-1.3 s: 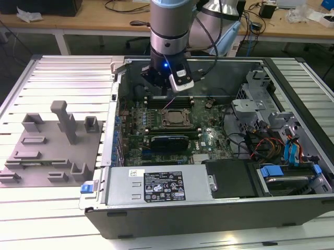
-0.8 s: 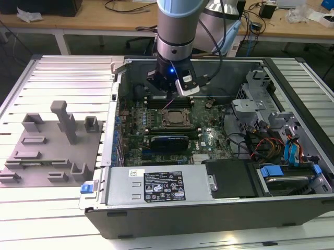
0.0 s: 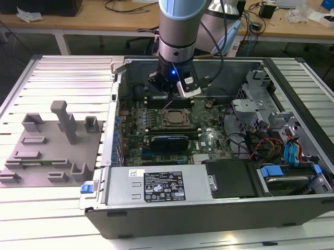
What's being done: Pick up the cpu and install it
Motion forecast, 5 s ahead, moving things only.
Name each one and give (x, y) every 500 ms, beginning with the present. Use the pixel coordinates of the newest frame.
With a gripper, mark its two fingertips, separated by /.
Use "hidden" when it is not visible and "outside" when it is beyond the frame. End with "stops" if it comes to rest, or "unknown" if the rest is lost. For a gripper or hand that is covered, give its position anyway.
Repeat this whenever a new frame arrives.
gripper: (171, 99)/(170, 99) (171, 99)/(170, 99) (171, 101)/(171, 101) (172, 102)/(172, 102) (174, 103)/(174, 103) (174, 103)/(174, 103) (174, 103)/(173, 103) (173, 103)/(173, 103) (173, 102)/(173, 102) (174, 103)/(174, 103) (176, 103)/(175, 103)

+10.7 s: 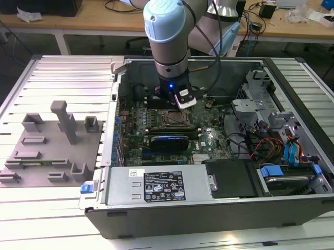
gripper: (179, 109)/(179, 109) (179, 108)/(179, 108) (179, 107)/(179, 107) (179, 106)/(179, 106) (180, 111)/(180, 111) (181, 116)/(180, 116) (181, 116)/(181, 116) (178, 116)/(178, 116) (174, 117)/(173, 116) stops

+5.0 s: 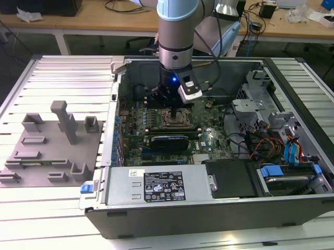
gripper: (174, 116)/(173, 116) (174, 116)/(174, 116) (175, 115)/(175, 115) (176, 111)/(175, 111) (177, 111)/(177, 111) (178, 112)/(178, 112) stops

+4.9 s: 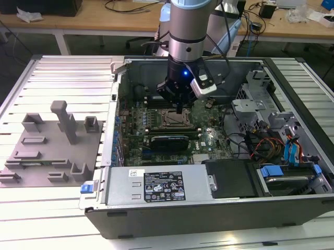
gripper: (179, 113)/(179, 113) (179, 115)/(179, 115) (179, 117)/(179, 117) (180, 120)/(180, 120) (179, 121)/(179, 121) (178, 122)/(177, 122) (174, 124)/(174, 124) (173, 125)/(173, 125) (173, 125)/(173, 125) (172, 126)/(172, 126) (167, 127)/(167, 127)

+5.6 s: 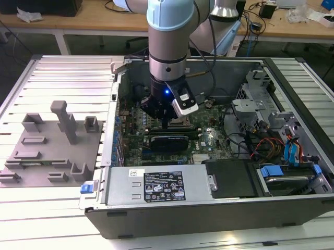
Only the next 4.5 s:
gripper: (165, 127)/(165, 127) (165, 126)/(164, 126) (165, 128)/(164, 128) (164, 128)/(163, 128) (162, 127)/(162, 127) (162, 127)/(162, 127) (161, 125)/(161, 125) (161, 126)/(160, 126) (161, 122)/(161, 122) (161, 118)/(161, 118)

